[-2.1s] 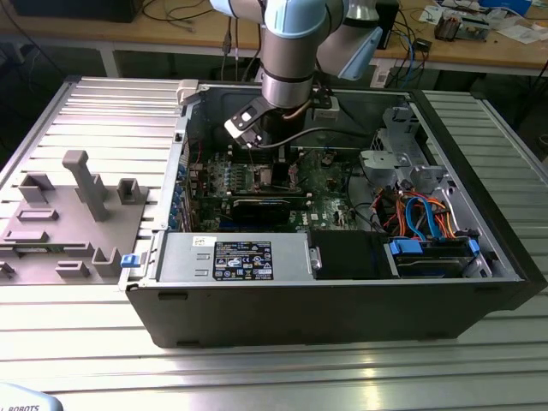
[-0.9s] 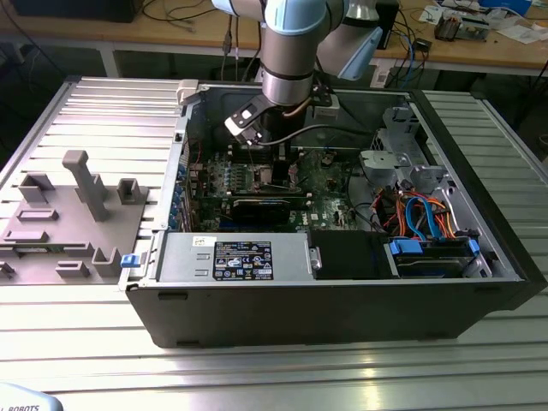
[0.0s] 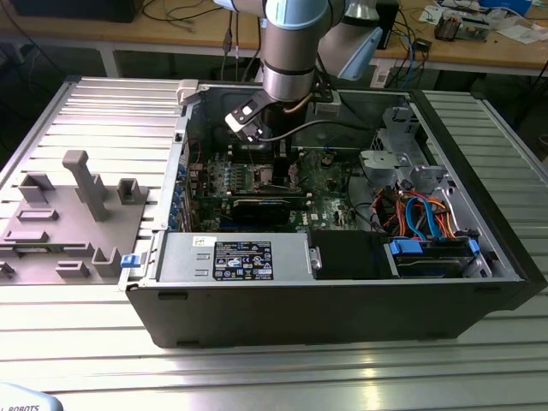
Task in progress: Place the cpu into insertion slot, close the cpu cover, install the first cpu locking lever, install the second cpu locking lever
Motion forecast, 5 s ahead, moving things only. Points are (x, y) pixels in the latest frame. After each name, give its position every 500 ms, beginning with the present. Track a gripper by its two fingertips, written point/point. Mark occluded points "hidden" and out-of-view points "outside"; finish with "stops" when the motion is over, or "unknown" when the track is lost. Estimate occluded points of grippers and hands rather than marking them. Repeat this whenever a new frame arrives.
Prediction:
gripper: (277, 184)/(276, 166) (277, 182)/(276, 170) (277, 177)/(276, 176) stops

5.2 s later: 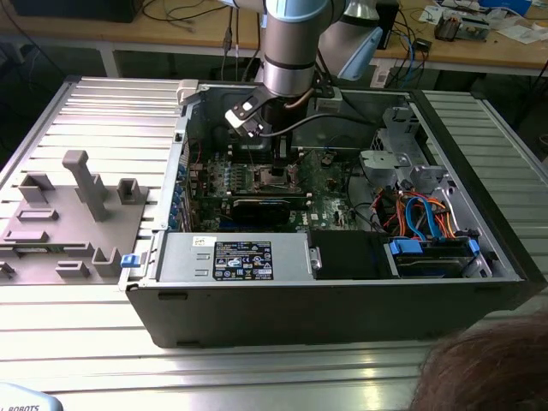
gripper: (277, 175)/(277, 175) (277, 174)/(277, 174) (277, 174)/(277, 174) (277, 173)/(277, 173) (277, 173)/(277, 173) (277, 173)/(277, 172) (277, 172)/(277, 172) (277, 171)/(277, 171) (278, 169)/(278, 168) (278, 166)/(278, 165) (279, 161)/(279, 160)

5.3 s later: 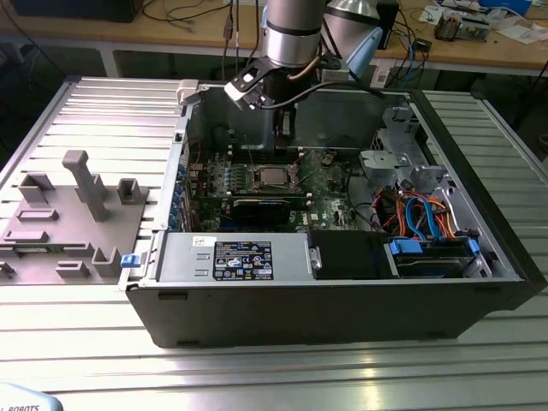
gripper: (279, 158)/(279, 157) (279, 153)/(279, 153) (280, 151)/(280, 151) (280, 151)/(280, 151) (280, 151)/(280, 151) (283, 151)/(283, 151) (285, 151)/(285, 151) (287, 151)/(287, 151) (289, 152)/(289, 151) stops

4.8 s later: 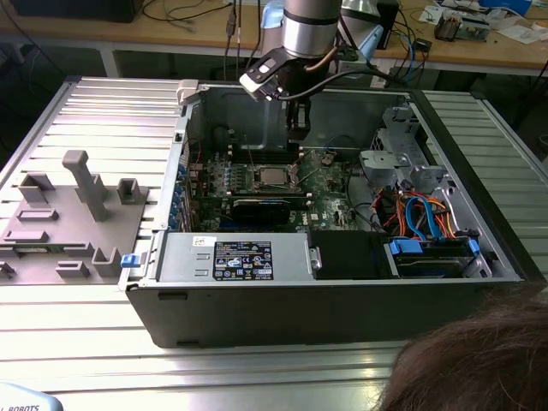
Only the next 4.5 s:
gripper: (292, 152)/(292, 151) (295, 152)/(295, 151) (299, 152)/(299, 151) (306, 152)/(306, 151) (308, 152)/(308, 151) (310, 152)/(310, 152) (311, 152)/(311, 152) (312, 152)/(312, 152) (315, 153)/(314, 152) (317, 153)/(317, 153)

